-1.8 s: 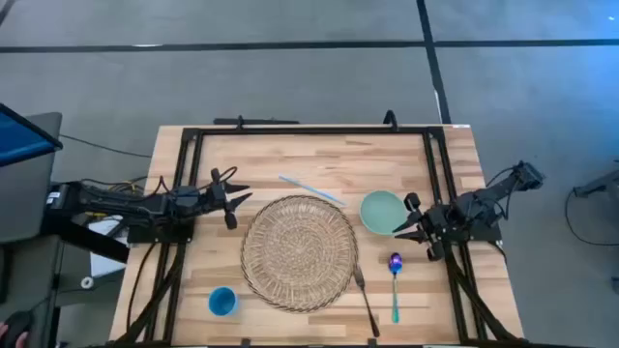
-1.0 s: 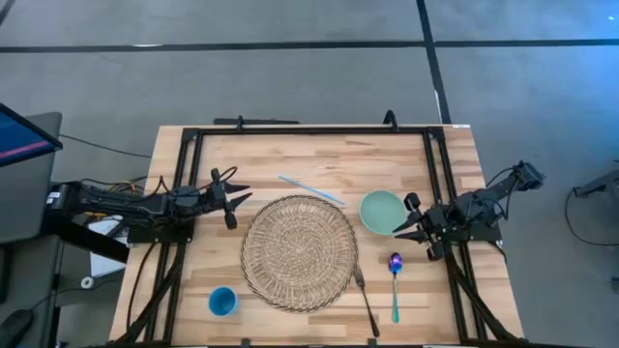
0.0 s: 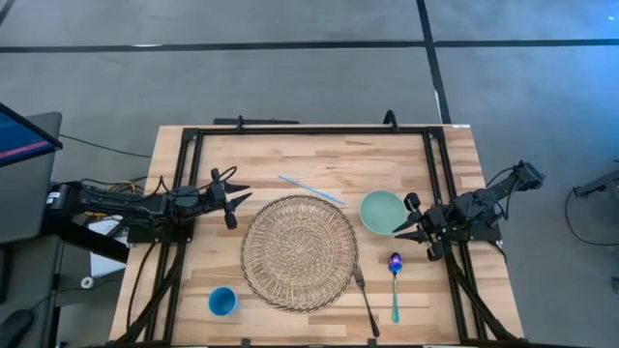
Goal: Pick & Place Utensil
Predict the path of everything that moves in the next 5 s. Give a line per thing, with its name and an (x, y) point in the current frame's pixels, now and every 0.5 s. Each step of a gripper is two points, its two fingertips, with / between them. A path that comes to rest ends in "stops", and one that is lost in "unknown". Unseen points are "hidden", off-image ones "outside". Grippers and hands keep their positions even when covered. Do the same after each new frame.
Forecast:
robot's left gripper: (250, 187)/(252, 193) (250, 186)/(252, 192) (251, 188)/(252, 194) (270, 197)/(270, 204) (281, 204)/(281, 211) (281, 204)/(281, 211) (281, 202)/(281, 209) (281, 196)/(282, 202) stops
robot's right gripper: (394, 237)/(392, 233) (394, 237)/(392, 233) (394, 237)/(392, 233) (394, 237)/(392, 233) (394, 237)/(392, 233) (395, 235)/(394, 232) (397, 217)/(396, 213) (384, 224)/(382, 211) (369, 234)/(370, 223) (370, 233)/(373, 224) (367, 233)/(367, 231)

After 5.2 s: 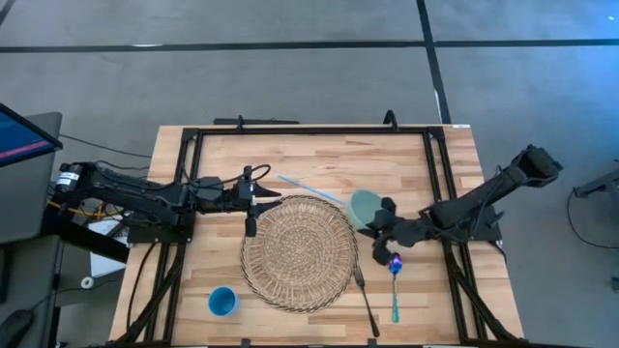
green bowl: (369, 211) (316, 238) (295, 270) stops
robot's right gripper: (357, 231)/(357, 230) (314, 268)/(314, 267) (300, 296)/(300, 296) (303, 299)/(301, 293) (304, 302)/(300, 291) (303, 302)/(299, 291) (304, 299)/(301, 289) (325, 288)/(324, 278) (357, 266)/(359, 256) (368, 287)/(372, 279) (365, 307)/(369, 300)

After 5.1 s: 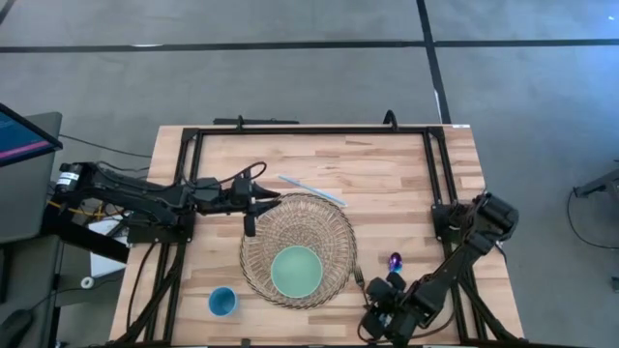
dark metal fork: (366, 301) (366, 301) (368, 300) (370, 295) (347, 293) (332, 282) (320, 277) (310, 278) stops
robot's left gripper: (281, 195)/(281, 202) (279, 202)/(279, 207) (279, 209)/(279, 215) (272, 244)/(270, 250) (277, 266)/(274, 272) (278, 270)/(278, 270) stops
robot's right gripper: (365, 307)/(368, 300) (361, 304)/(365, 297) (363, 296)/(363, 296) (365, 292)/(365, 292) (346, 291)/(346, 291) (330, 280)/(330, 280) (317, 278)/(317, 277) (307, 278)/(307, 278) (305, 277)/(305, 277) (303, 275)/(305, 274) (300, 272)/(302, 270)

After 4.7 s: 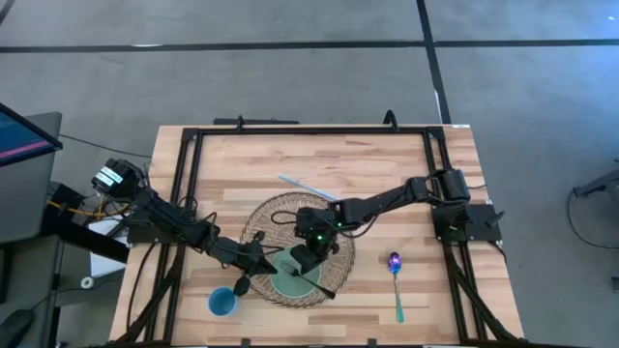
iridescent spoon: (397, 287) (397, 287) (397, 287) (397, 287) (396, 287) (395, 288) (394, 288) (392, 290) (382, 295) (360, 293) (334, 282)
robot's left gripper: (277, 273)/(277, 273) (277, 273)/(277, 273) (278, 273)/(278, 273) (281, 272)/(281, 272) (275, 264)/(275, 265) (271, 260)/(271, 261) (271, 260)/(271, 261) (271, 260)/(271, 261) (276, 266)/(275, 267) (279, 270)/(279, 271) (283, 271)/(282, 271)
robot's right gripper: (302, 273)/(305, 272) (296, 271)/(299, 270) (307, 284)/(308, 281) (351, 301)/(353, 296) (391, 290)/(394, 286) (398, 287)/(403, 285) (393, 284)/(397, 281) (394, 284)/(395, 283) (376, 296)/(376, 296) (357, 289)/(357, 288) (329, 283)/(329, 283)

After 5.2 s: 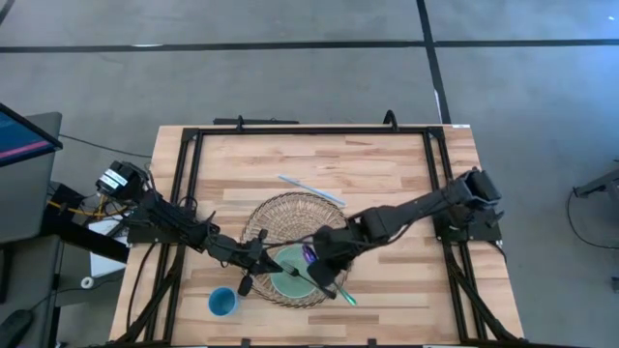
iridescent spoon: (328, 276) (319, 277) (312, 280) (308, 277) (305, 283) stops
robot's right gripper: (325, 274)/(325, 274) (315, 275)/(316, 275) (308, 281)/(308, 281) (305, 280)/(306, 280) (301, 282)/(304, 281) (290, 281)/(292, 279) (293, 270)/(295, 268) (312, 249)/(313, 245) (344, 275)/(345, 271) (364, 268)/(365, 264) (368, 267)/(368, 264)

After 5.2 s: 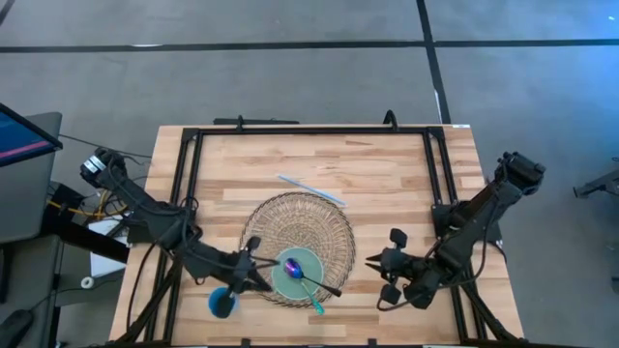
blue cup: (223, 302) hidden hidden (223, 302) (223, 302) (222, 303) (221, 303) (222, 303) (227, 303) (240, 307) (257, 312)
robot's left gripper: (273, 289)/(273, 289) (245, 325)/(244, 325) (242, 312)/(242, 313) (235, 297)/(235, 297) (232, 283)/(232, 291) (227, 277)/(227, 286) (227, 283)/(226, 292) (224, 283)/(223, 291) (224, 286)/(224, 289) (242, 297)/(242, 297) (257, 296)/(256, 297)
robot's right gripper: (365, 263)/(366, 259) (359, 273)/(359, 269) (357, 272)/(357, 268) stops

